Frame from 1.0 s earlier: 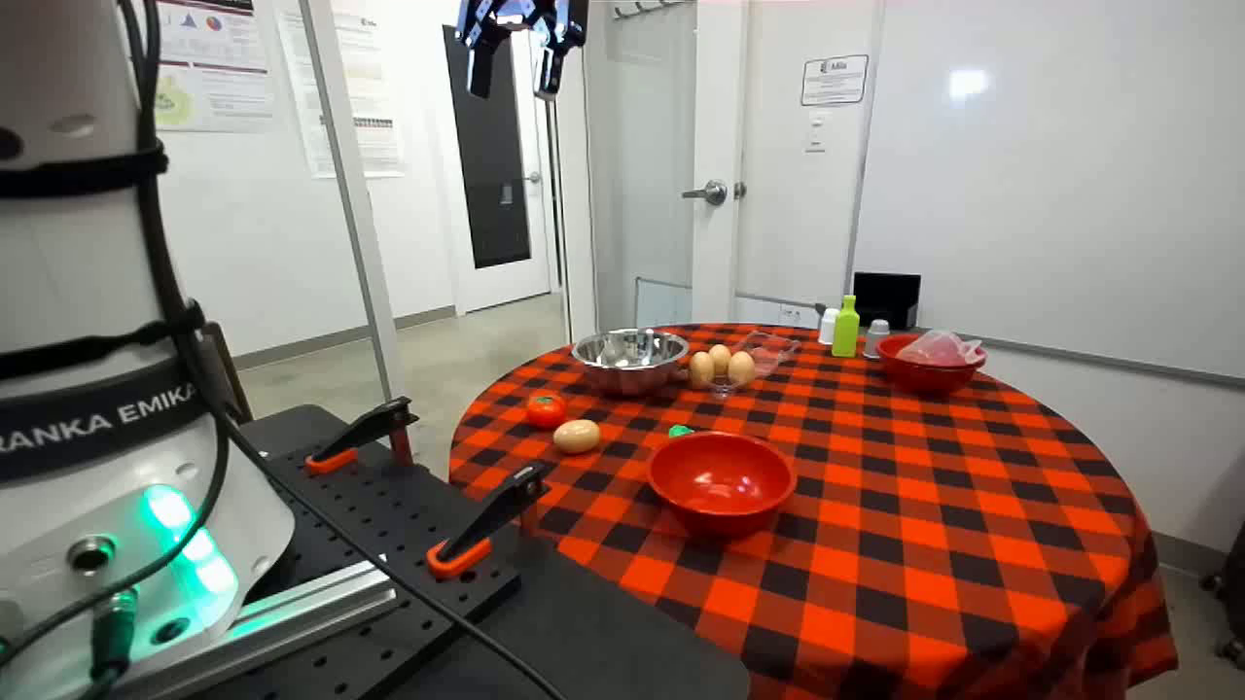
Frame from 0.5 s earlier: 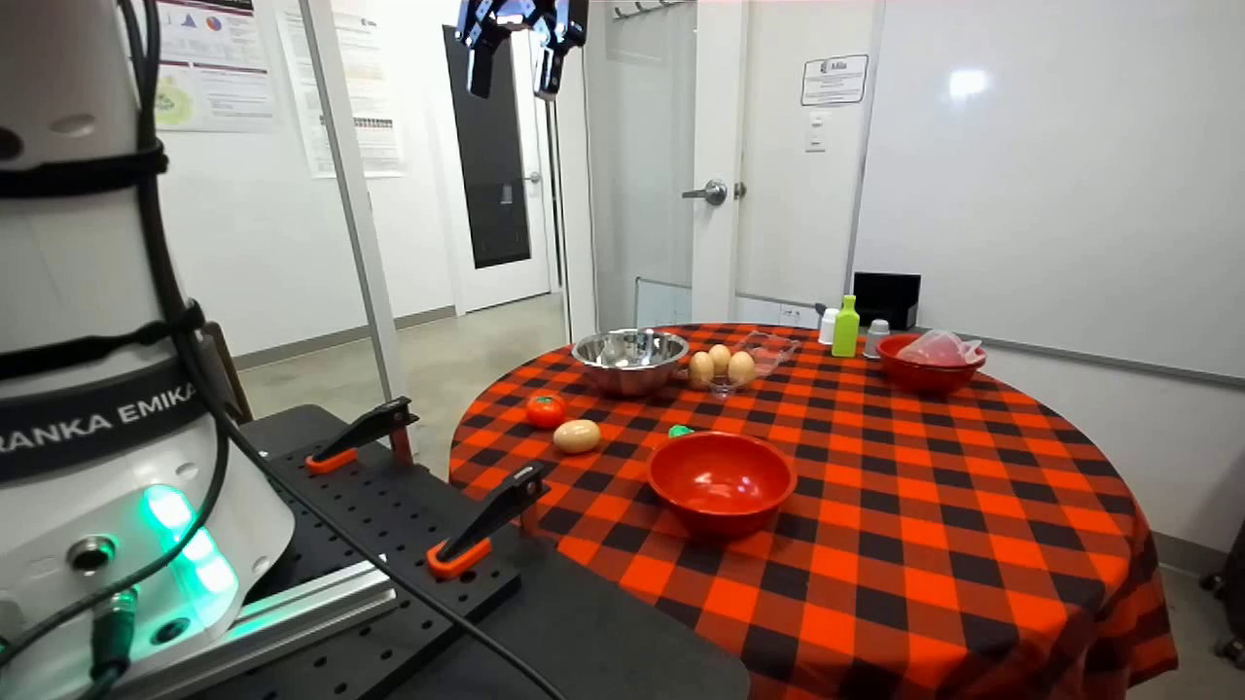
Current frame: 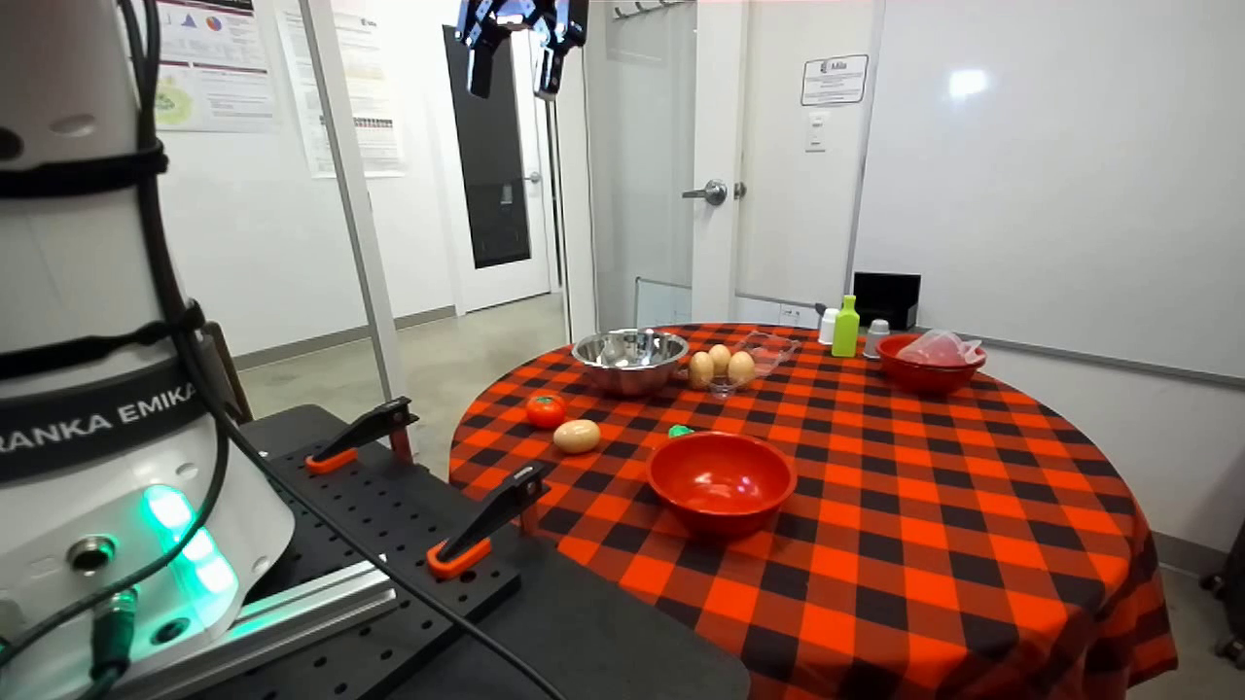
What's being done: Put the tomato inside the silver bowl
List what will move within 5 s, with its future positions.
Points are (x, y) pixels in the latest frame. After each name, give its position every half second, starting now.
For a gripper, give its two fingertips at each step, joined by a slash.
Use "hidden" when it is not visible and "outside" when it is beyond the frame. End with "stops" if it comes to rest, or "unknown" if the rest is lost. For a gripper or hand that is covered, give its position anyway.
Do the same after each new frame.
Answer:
gripper: (548, 101)/(486, 100) (547, 102)/(485, 101) (517, 174)/(457, 166) (504, 268)/(452, 254) (518, 329)/(475, 317) (527, 348)/(488, 341) (539, 355)/(501, 346) (563, 382)/(526, 370) (559, 404)/(523, 392) (560, 413)/(524, 399) (560, 424)/(527, 411)

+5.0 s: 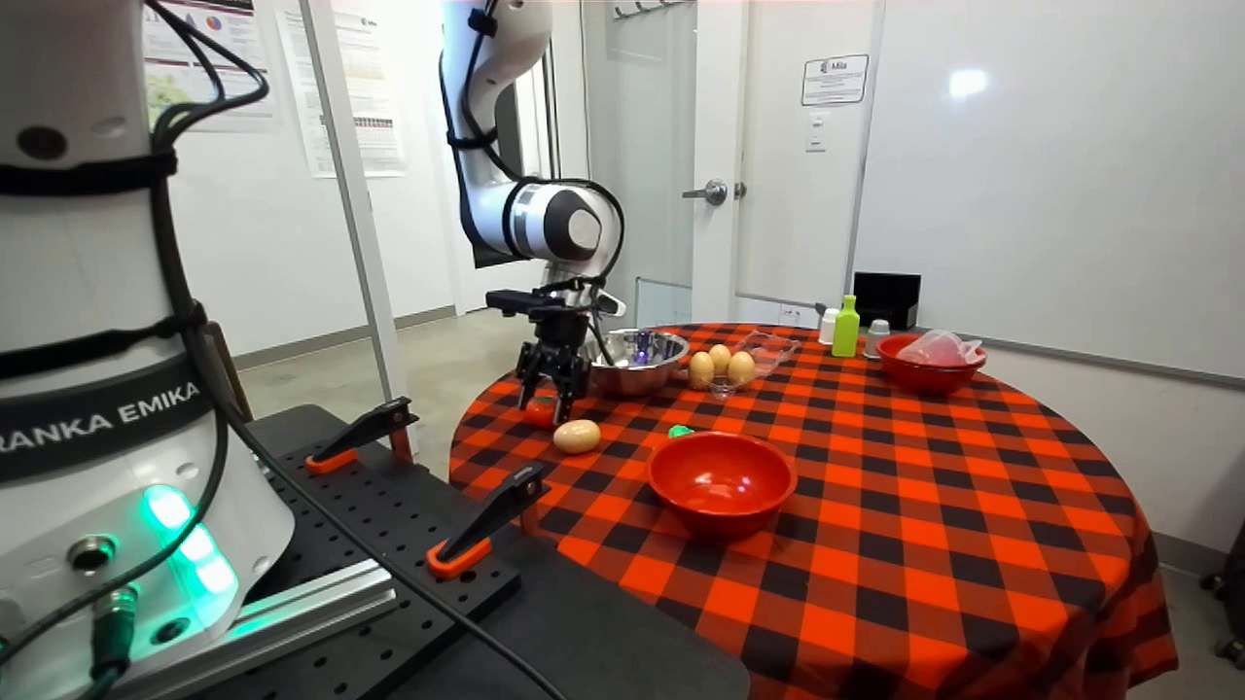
red tomato: (545, 412) (547, 405) (550, 393) (564, 359) (589, 346) (604, 344) (617, 356) (625, 367) hidden hidden hidden
gripper: (560, 424)/(527, 411) (554, 428)/(532, 418) (561, 407)/(539, 397) (576, 373)/(551, 365) (604, 357)/(577, 353) (621, 353)/(595, 349) (635, 368)/(609, 364) (640, 377)/(615, 374) (647, 380)/(616, 375) (654, 375)/(617, 370) (659, 351)/(622, 347)

